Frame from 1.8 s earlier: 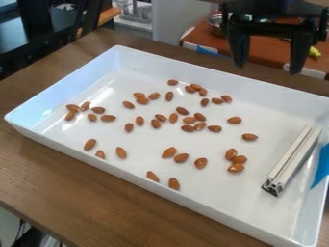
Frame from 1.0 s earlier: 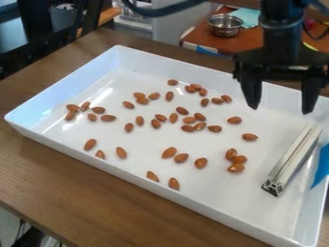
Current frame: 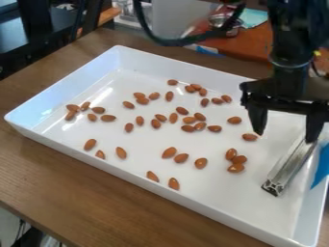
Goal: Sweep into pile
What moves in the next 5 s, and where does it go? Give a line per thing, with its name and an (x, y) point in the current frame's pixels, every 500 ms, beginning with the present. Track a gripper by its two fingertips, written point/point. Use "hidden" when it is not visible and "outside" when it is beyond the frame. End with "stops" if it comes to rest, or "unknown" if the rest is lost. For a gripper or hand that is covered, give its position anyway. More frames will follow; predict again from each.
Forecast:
silver metal bar: (293, 159) (293, 159) (288, 159) (263, 146) (232, 132) (193, 119) (157, 108) (123, 103) (120, 83) (173, 56) (259, 102)
brown almonds: (166, 123) (166, 123) (166, 123) (166, 123) (163, 122) (157, 119) (146, 114) (132, 114) (125, 113) stops
black robot gripper: (260, 135)/(309, 143) (261, 147)/(310, 157) (267, 156)/(302, 165) (250, 147)/(275, 154) (220, 134)/(243, 140) (183, 119)/(203, 124) (147, 104)/(167, 110) (112, 100)/(131, 105) (110, 80)/(129, 85) (162, 58)/(186, 60) (245, 110)/(273, 111)

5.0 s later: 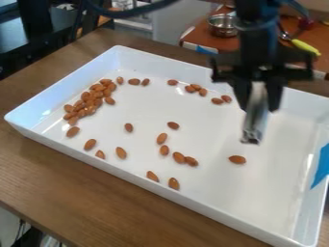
silver metal bar: (259, 102) (262, 154) (240, 170) (213, 169) (176, 154) (138, 137) (103, 119) (108, 101) (139, 92) (199, 98) (220, 108)
brown almonds: (125, 113) (125, 113) (125, 113) (124, 113) (120, 111) (115, 109) (108, 106) (106, 104) stops
black robot gripper: (245, 110)/(273, 111) (248, 157)/(276, 162) (227, 169)/(253, 178) (201, 166)/(226, 175) (165, 150)/(188, 159) (127, 132)/(147, 141) (91, 113)/(109, 124) (95, 97)/(115, 105) (126, 89)/(148, 96) (189, 97)/(211, 102) (209, 108)/(231, 114)

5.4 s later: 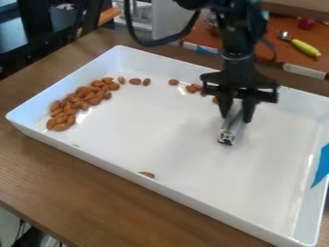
silver metal bar: (236, 117) (201, 104) (175, 95) (154, 88) (144, 82) (124, 89) (115, 89) (142, 80) (178, 94) (186, 99) (160, 88)
brown almonds: (104, 103) (102, 101) (99, 100) (96, 99) (95, 98) (93, 99) stops
black robot gripper: (225, 118)/(247, 123) (191, 104)/(211, 108) (166, 95)/(185, 99) (145, 89)/(164, 92) (135, 85)/(154, 86) (114, 91)/(134, 91) (104, 91)/(125, 92) (132, 82)/(153, 83) (168, 97)/(189, 98) (176, 103)/(196, 103) (151, 92)/(170, 91)

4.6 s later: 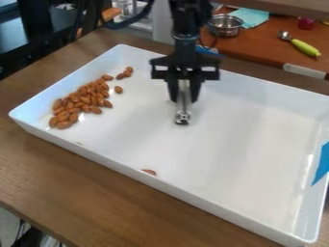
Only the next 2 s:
silver metal bar: (184, 98) (155, 90) (127, 96) (100, 103) (133, 93)
brown almonds: (93, 101) (90, 101) (83, 104) (75, 107) (74, 107)
black robot gripper: (174, 102)/(194, 102) (146, 93)/(165, 93) (118, 99)/(138, 100) (90, 105)/(110, 107) (123, 93)/(145, 95)

